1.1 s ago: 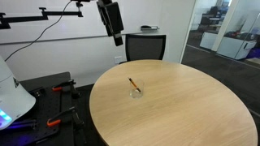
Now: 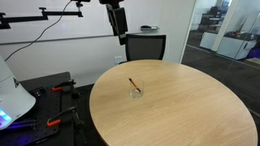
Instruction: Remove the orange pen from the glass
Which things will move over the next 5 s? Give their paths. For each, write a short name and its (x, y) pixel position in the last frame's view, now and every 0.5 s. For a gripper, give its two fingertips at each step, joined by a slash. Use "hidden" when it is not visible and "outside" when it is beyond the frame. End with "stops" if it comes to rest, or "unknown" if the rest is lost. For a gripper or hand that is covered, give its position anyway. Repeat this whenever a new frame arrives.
gripper: (124, 44)/(117, 36) (125, 54)/(121, 46) (125, 59)/(120, 50) (126, 64)/(123, 54) (130, 74)/(130, 63) (134, 79)/(134, 71) (135, 81)/(135, 75) (135, 81)/(135, 78) (134, 82)/(134, 79) (132, 83)/(132, 80) (131, 84)/(131, 81)

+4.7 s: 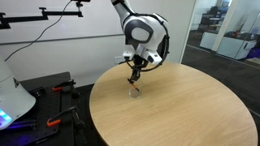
orange and black pen: (134, 85) (134, 85) (137, 77) (141, 68) (148, 60) (169, 61) (173, 67) (178, 83) (178, 99) (175, 109) (173, 112)
gripper: (132, 83)/(132, 81) (131, 84)/(131, 82) (131, 82)/(131, 80) (130, 70)/(130, 69) (144, 57)/(144, 56) (164, 58)/(165, 57) (169, 64)/(170, 62) (175, 77)/(177, 76) (174, 94)/(177, 94) (172, 100)/(175, 100) (169, 99)/(179, 98)

